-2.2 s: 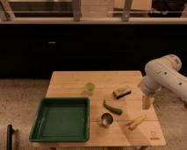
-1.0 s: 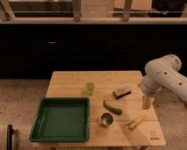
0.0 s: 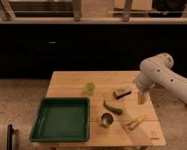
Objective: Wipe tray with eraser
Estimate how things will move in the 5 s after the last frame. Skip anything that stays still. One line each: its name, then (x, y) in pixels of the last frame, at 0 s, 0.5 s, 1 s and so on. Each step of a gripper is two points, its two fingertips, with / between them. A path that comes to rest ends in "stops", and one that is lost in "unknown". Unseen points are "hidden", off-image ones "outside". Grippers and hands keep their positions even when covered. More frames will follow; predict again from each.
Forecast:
robot's right gripper: (139, 103)/(133, 83) (135, 99)/(129, 80) (134, 97)/(128, 79) (132, 95)/(126, 78) (132, 94)/(125, 77) (130, 93)/(123, 77) (128, 92)/(121, 77) (127, 93)/(119, 78) (127, 94)/(118, 79) (126, 94)/(117, 80) (125, 95)/(116, 80)

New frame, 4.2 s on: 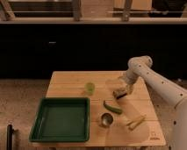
whiteboard eraser: (122, 93) (122, 93) (122, 93) (122, 93) (122, 93) (122, 93) (122, 93) (121, 92) (120, 90) (118, 89) (118, 87)
robot's right gripper: (127, 94)/(118, 79) (126, 94)/(117, 80) (126, 95)/(117, 81) (125, 95)/(116, 81) (125, 95)/(115, 81) (125, 95)/(115, 81) (124, 95)/(115, 81) (124, 93)/(116, 83) (122, 92)/(116, 84) (120, 88)/(119, 86) (119, 85)/(119, 85)

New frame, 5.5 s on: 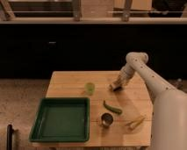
whiteboard eraser: (117, 85) (118, 83) (118, 82) (116, 78) (114, 78) (108, 79) (103, 80) (98, 82) (93, 86) (89, 89) (85, 93)
robot's right gripper: (119, 83)/(119, 82) (120, 81)/(119, 80) (120, 80)/(119, 79) (119, 76)/(118, 75) (116, 75)/(116, 74) (112, 76)/(112, 75) (106, 77)/(105, 76) (99, 79)/(98, 78) (95, 81)/(94, 81) (91, 84)/(90, 83) (87, 88)/(86, 87)

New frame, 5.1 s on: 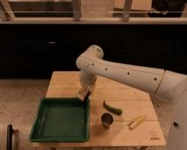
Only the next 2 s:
whiteboard eraser: (84, 93) (81, 96) (78, 99) (75, 102) (72, 105)
robot's right gripper: (86, 88)/(85, 88) (82, 92)/(81, 91) (79, 94)/(78, 94) (76, 97)/(75, 96) (74, 99)/(73, 98)

